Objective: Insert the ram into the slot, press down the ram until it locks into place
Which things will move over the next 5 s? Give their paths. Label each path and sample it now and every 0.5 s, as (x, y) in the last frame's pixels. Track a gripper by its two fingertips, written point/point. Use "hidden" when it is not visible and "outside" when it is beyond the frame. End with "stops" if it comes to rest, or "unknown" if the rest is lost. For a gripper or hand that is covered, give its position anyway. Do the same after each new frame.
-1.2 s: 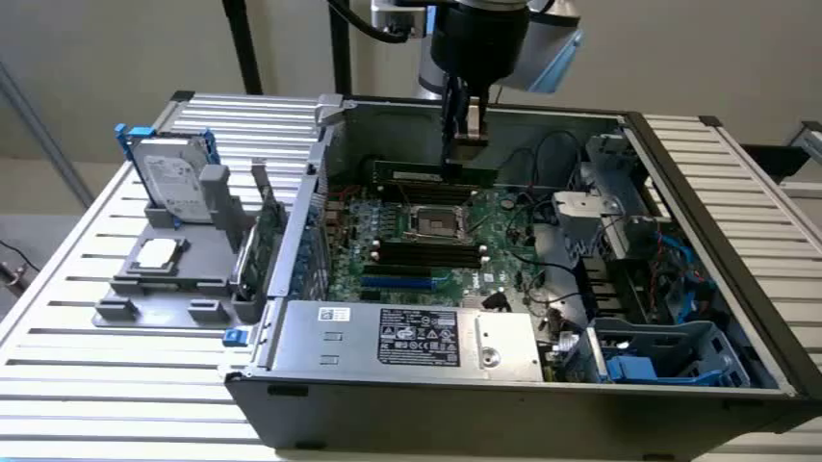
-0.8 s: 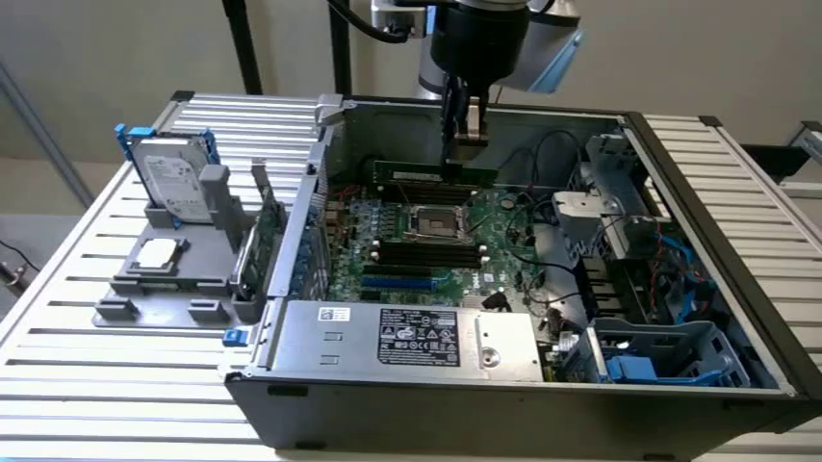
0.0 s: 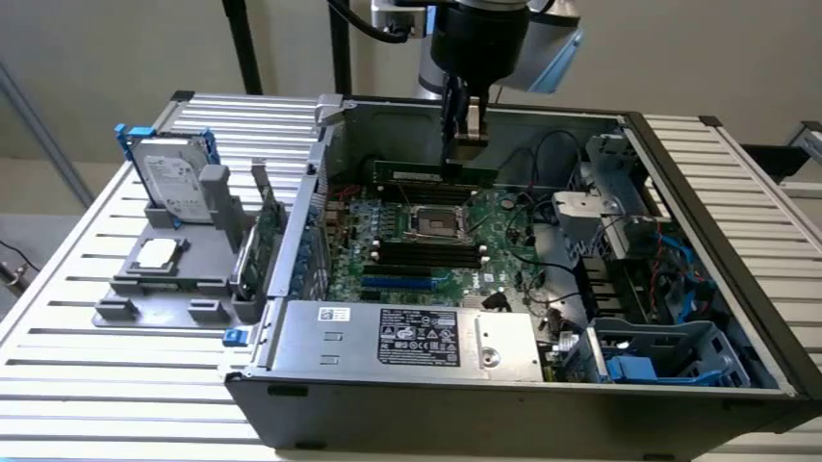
green RAM stick: (435, 175) (435, 179) (435, 184) (434, 189) (434, 194) (434, 198) (434, 202) (433, 206) (433, 210) (432, 215) (431, 221)
gripper: (453, 161)/(453, 162) (454, 162)/(454, 163) (453, 167)/(454, 169) (452, 173)/(452, 175) (450, 179)/(450, 181) (449, 184)/(449, 186) (447, 189)/(447, 190) (446, 192)/(446, 194) (444, 197)/(444, 198) (443, 202)/(443, 203) (442, 207)/(442, 208)

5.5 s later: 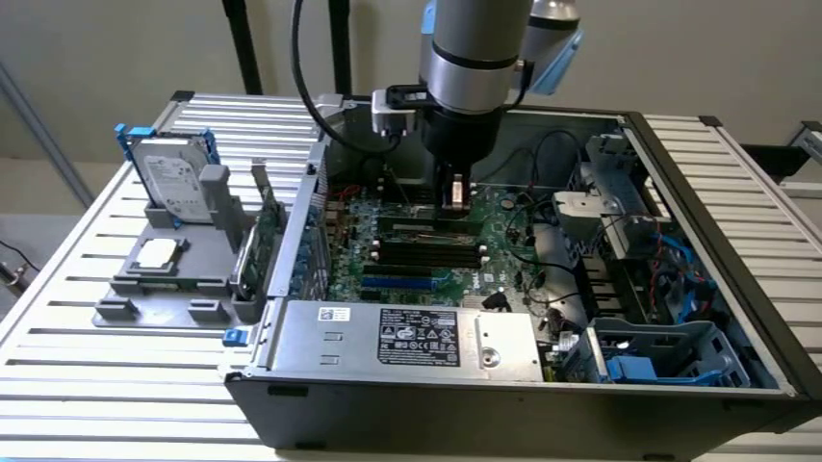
green RAM stick: (430, 227) (430, 231) (430, 235) (430, 239) (430, 241) (430, 242) (430, 245) stops
gripper: (441, 212)/(441, 213) (441, 217)/(441, 218) (440, 221)/(441, 223) (441, 224)/(441, 225) (441, 225)/(441, 227) (441, 227)/(441, 228) (442, 229)/(442, 231) stops

